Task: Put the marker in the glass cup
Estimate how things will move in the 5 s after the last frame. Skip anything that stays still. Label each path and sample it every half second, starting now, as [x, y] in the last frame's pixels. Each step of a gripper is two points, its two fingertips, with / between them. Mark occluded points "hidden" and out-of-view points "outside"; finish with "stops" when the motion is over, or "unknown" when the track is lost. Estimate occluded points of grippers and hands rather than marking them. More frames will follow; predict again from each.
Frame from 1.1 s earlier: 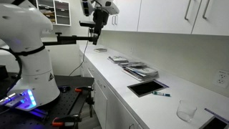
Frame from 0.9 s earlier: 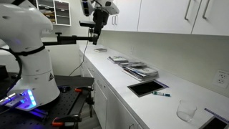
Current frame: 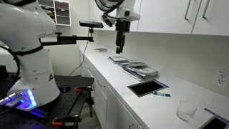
green and white marker: [161, 94] [161, 94] [161, 94] [161, 94] [161, 94] [161, 94] [161, 94] [161, 94] [164, 88] [167, 85] [170, 86]
gripper: [119, 53]/[120, 52] [135, 67]/[136, 63] [146, 79]/[146, 75] [147, 80]/[147, 75] [153, 89]/[152, 82] [156, 94]/[153, 87] [155, 96]/[152, 90] [156, 95]/[155, 93] [157, 88]/[156, 86] [158, 82]/[159, 80] [163, 81]/[165, 80]

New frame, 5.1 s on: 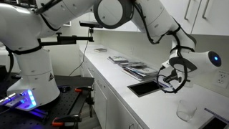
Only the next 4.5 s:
green and white marker: [171, 86] [173, 83] [175, 85] [177, 90] [179, 93] [182, 97] [184, 103] [186, 108] stops
gripper: [164, 81]/[166, 80] [167, 78]/[170, 77] [170, 78]/[173, 77] [170, 83]/[174, 82] [175, 87]/[178, 86] [175, 87]/[178, 86] [177, 90]/[181, 90] [174, 92]/[187, 90] [173, 88]/[188, 85] [168, 80]/[182, 76]

